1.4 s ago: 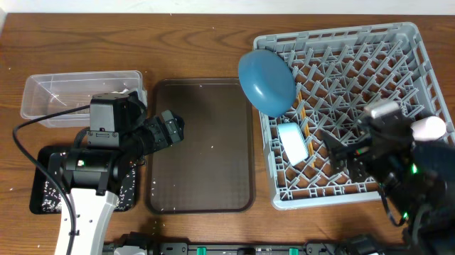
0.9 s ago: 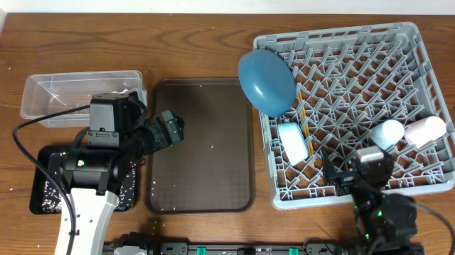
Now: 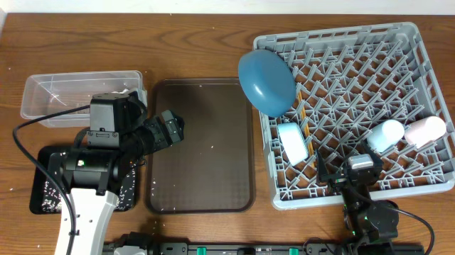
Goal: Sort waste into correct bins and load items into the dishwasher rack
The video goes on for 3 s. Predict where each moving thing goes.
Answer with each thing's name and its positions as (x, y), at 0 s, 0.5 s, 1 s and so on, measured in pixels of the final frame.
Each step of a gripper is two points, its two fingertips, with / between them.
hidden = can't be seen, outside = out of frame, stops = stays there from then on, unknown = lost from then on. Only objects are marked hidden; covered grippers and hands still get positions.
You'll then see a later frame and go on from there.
robot's left gripper: (152, 134)/(183, 121) (146, 136)/(179, 124) (129, 139)/(171, 149) (140, 140)/(177, 150) stops

